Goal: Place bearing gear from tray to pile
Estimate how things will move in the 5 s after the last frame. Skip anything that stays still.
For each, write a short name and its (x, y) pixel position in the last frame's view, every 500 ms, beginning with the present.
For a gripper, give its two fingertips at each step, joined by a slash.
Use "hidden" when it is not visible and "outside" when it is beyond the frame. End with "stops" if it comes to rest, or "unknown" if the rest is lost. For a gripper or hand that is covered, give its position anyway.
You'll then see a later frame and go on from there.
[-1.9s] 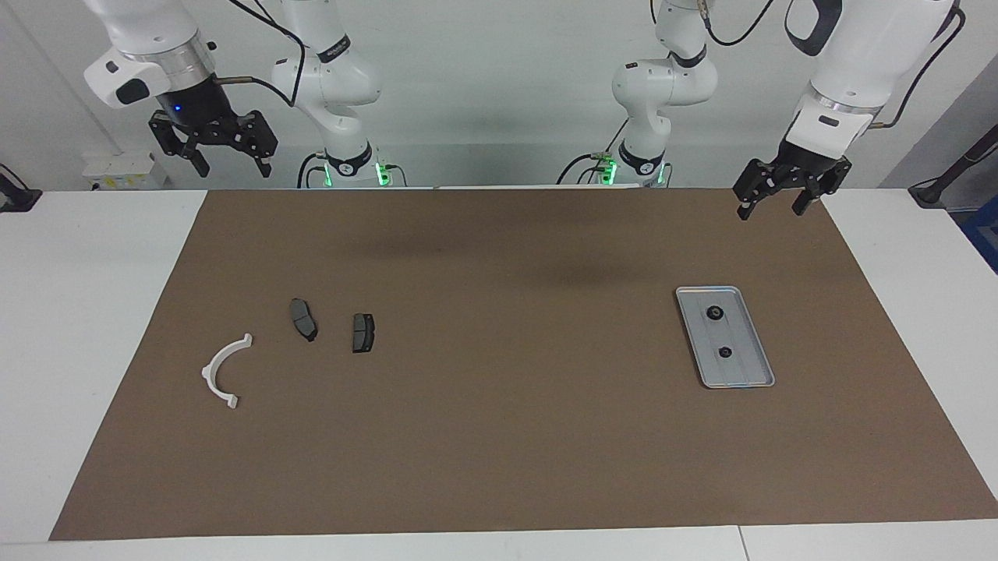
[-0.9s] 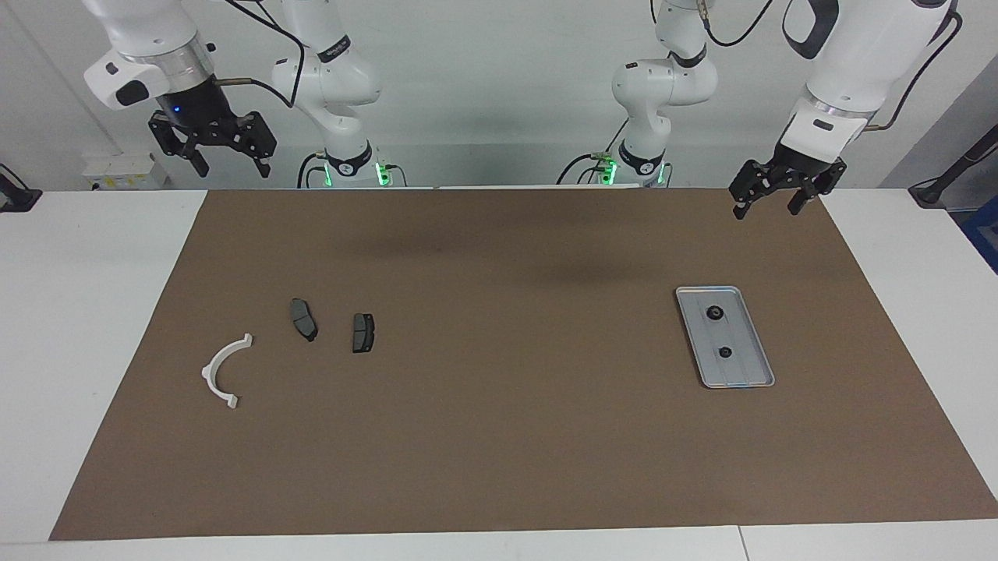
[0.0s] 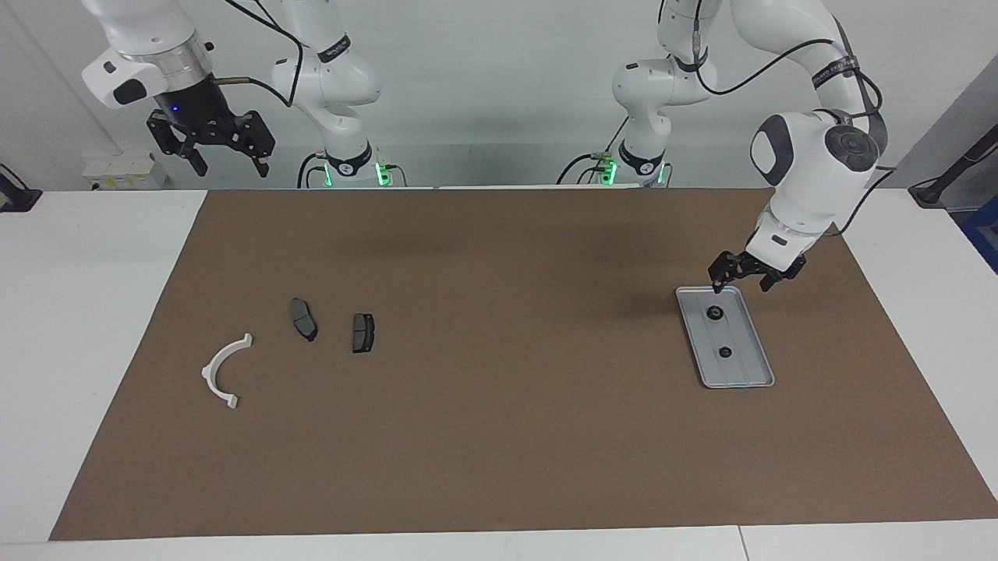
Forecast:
larger black bearing gear: (714, 313) (714, 313) (714, 313) (714, 313) (714, 313) (714, 314) (709, 320) (662, 324) (572, 326) (511, 330) (511, 337)
robot's left gripper: (719, 290)/(763, 288) (711, 300)/(748, 298) (701, 319)/(735, 316) (708, 318)/(739, 315) (704, 317)/(735, 315) (705, 317)/(729, 315) (711, 319)/(725, 318) (658, 331)/(672, 326) (534, 324)/(547, 317) (514, 336)/(527, 329) (513, 344)/(525, 337)

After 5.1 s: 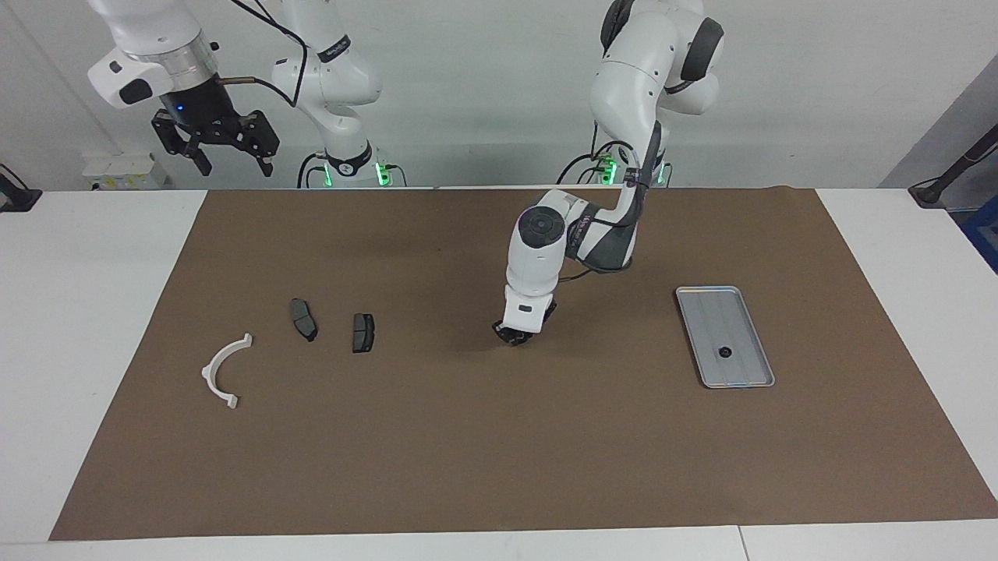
robot's left gripper: (513, 345)/(526, 337) (514, 346)/(526, 338) (513, 352)/(545, 332) (592, 348)/(631, 330) (693, 344)/(736, 336) (720, 353)/(752, 350) (713, 354)/(739, 352) (713, 354)/(739, 352) (716, 355)/(735, 353) (720, 355)/(730, 354) (726, 346)/(737, 345)
robot's right gripper: (209, 172)/(266, 173) (210, 172)/(266, 173) (219, 173)/(276, 174) (272, 183)/(326, 189) (354, 224)/(404, 230) (431, 269)/(476, 275) (474, 304)/(516, 312) (496, 325)/(537, 334) (496, 332)/(537, 342) stops

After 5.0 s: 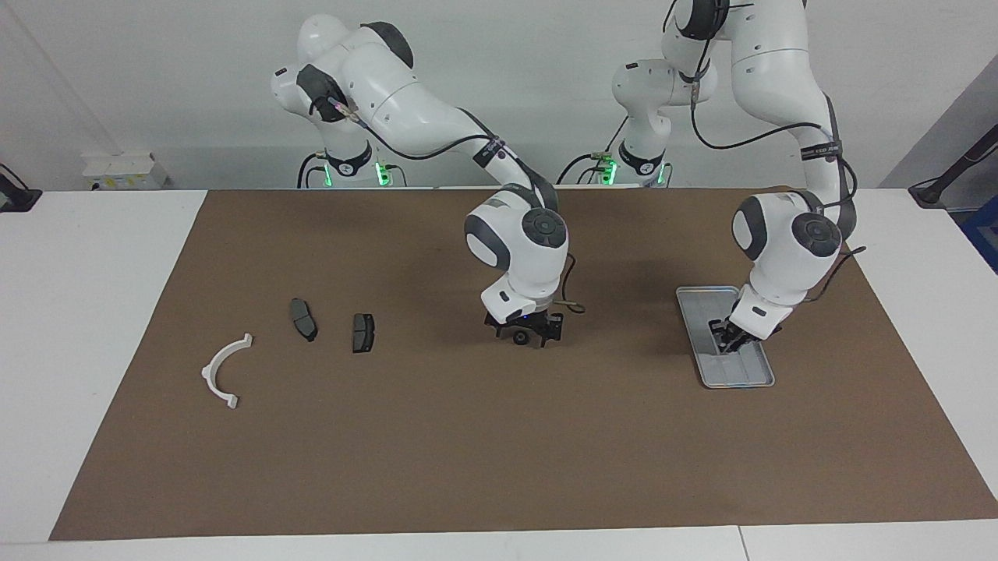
larger black bearing gear: (521, 337) (521, 337) (521, 337) (522, 337) (522, 337) (500, 341) (447, 355) (373, 370) (332, 377) stops
smaller black bearing gear: (725, 347) (741, 317) (753, 300) (766, 289) (770, 284) (772, 277) (771, 274) (743, 275) (663, 280) (585, 299) (545, 321)
robot's left gripper: (727, 345)/(737, 344) (741, 317)/(752, 316) (752, 301)/(763, 299) (766, 288)/(777, 286) (768, 285)/(780, 283) (772, 276)/(784, 274) (773, 274)/(784, 272) (745, 276)/(756, 274) (672, 281)/(682, 278) (566, 296)/(575, 293) (538, 326)/(547, 322)
robot's right gripper: (502, 336)/(542, 346) (502, 337)/(542, 346) (505, 338)/(540, 346) (511, 339)/(538, 346) (515, 341)/(530, 345) (494, 344)/(509, 349) (446, 357)/(463, 361) (355, 375)/(373, 379) (321, 384)/(339, 385) stops

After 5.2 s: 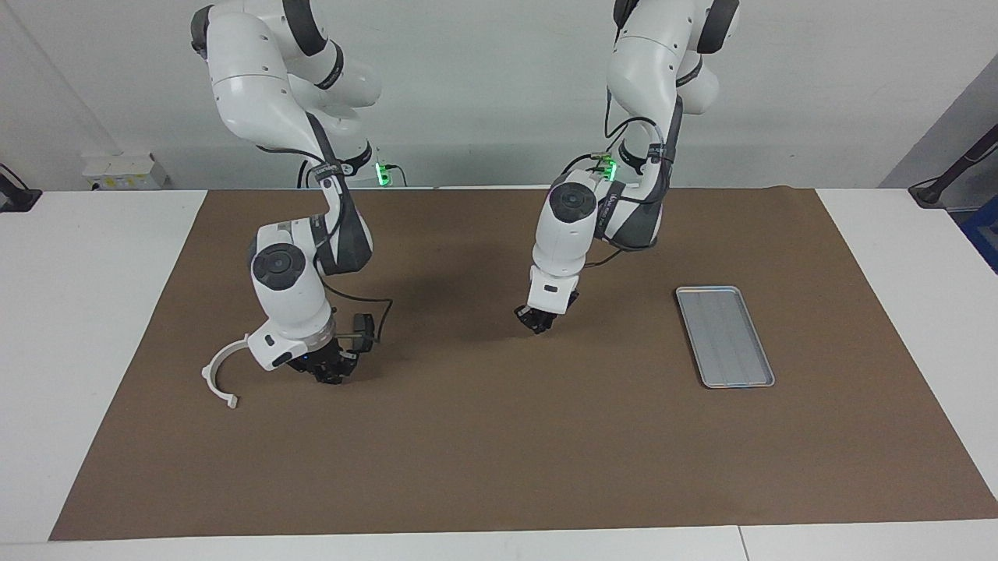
robot's left gripper: (536, 333)/(544, 328) (536, 340)/(545, 336) (526, 345)/(535, 341) (527, 346)/(548, 334) (626, 307)/(663, 284) (734, 239)/(775, 222) (761, 228)/(805, 216) (752, 225)/(798, 215) stops
robot's right gripper: (321, 379)/(338, 380) (321, 381)/(337, 383) (308, 377)/(350, 380) (304, 370)/(349, 374) (333, 350)/(378, 358) (419, 322)/(461, 335) (482, 317)/(520, 336) (499, 329)/(538, 344) (514, 325)/(555, 336) (510, 333)/(550, 342) (513, 334)/(547, 342)

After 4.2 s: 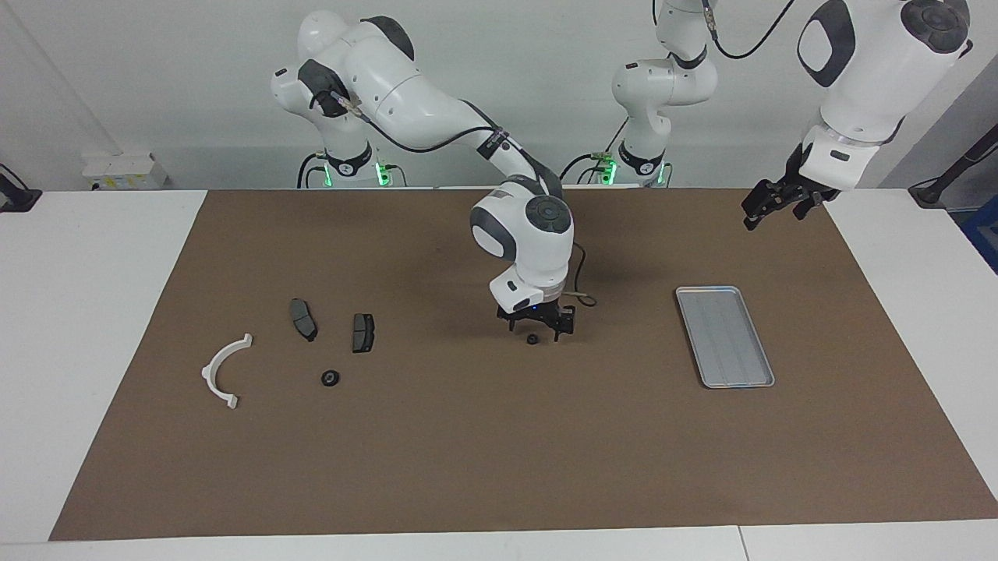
smaller black bearing gear: (532, 338) (532, 338) (532, 338) (527, 339) (513, 346) (479, 356) (390, 372) (320, 383) (290, 391) stops
robot's right gripper: (514, 329)/(554, 339) (511, 333)/(549, 342) (516, 335)/(545, 341) (523, 338)/(534, 340) (523, 338)/(533, 341) (473, 356)/(484, 359) (385, 371)/(397, 372) (306, 382)/(319, 382) (285, 392)/(297, 391) stops

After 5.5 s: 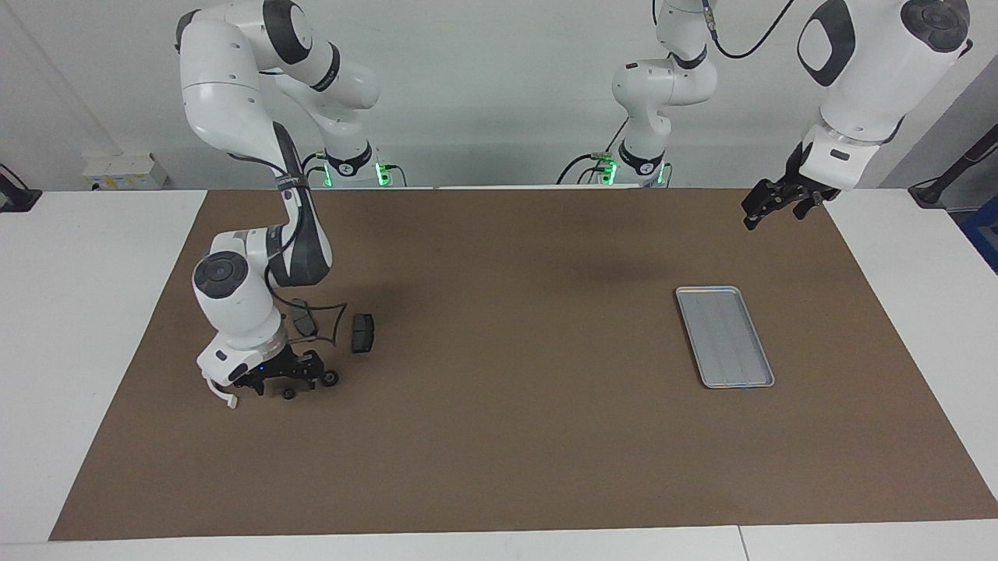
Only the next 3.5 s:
robot's right gripper: (263, 392)/(310, 386) (248, 374)/(300, 370) (234, 313)/(291, 310) (219, 214)/(277, 213) (196, 214)/(252, 212) (210, 216)/(268, 212) stops

